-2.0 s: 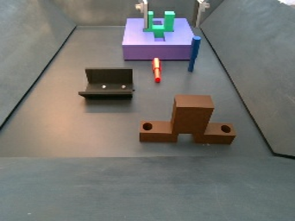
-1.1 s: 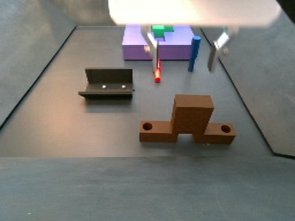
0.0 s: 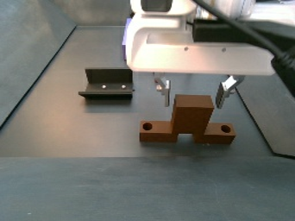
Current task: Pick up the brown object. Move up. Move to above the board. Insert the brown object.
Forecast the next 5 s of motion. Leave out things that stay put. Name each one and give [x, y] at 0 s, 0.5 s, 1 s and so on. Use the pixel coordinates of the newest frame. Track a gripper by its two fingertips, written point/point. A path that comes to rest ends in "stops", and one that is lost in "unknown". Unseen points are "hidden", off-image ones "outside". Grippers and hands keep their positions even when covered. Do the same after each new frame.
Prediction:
brown T-shaped block with two holes: [189, 121] [189, 121] [189, 121] [191, 119] [190, 119] [190, 119] [193, 111] [212, 52] [199, 23] hidden hidden
gripper: [167, 101]/[215, 104] [167, 113]/[214, 114] [168, 117]/[213, 118] [180, 116]/[201, 116] [177, 113]/[197, 114] [179, 115]/[199, 116] [181, 104]/[203, 105] [194, 48]/[223, 49] outside outside outside

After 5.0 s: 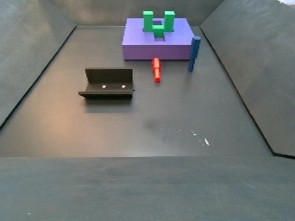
brown T-shaped block with two holes: hidden hidden hidden hidden hidden hidden hidden hidden [158, 1] [162, 6] [160, 12]

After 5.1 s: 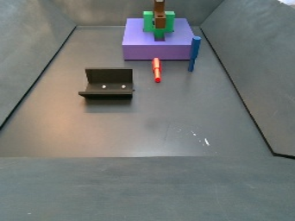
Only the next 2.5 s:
brown T-shaped block with two holes: [159, 13] [159, 16] [159, 19] [160, 21] [160, 24] [160, 28]
gripper: outside outside/[158, 1] [157, 4]/[158, 7] [157, 6]/[157, 9] [157, 10]/[158, 14] [159, 15]/[159, 19]

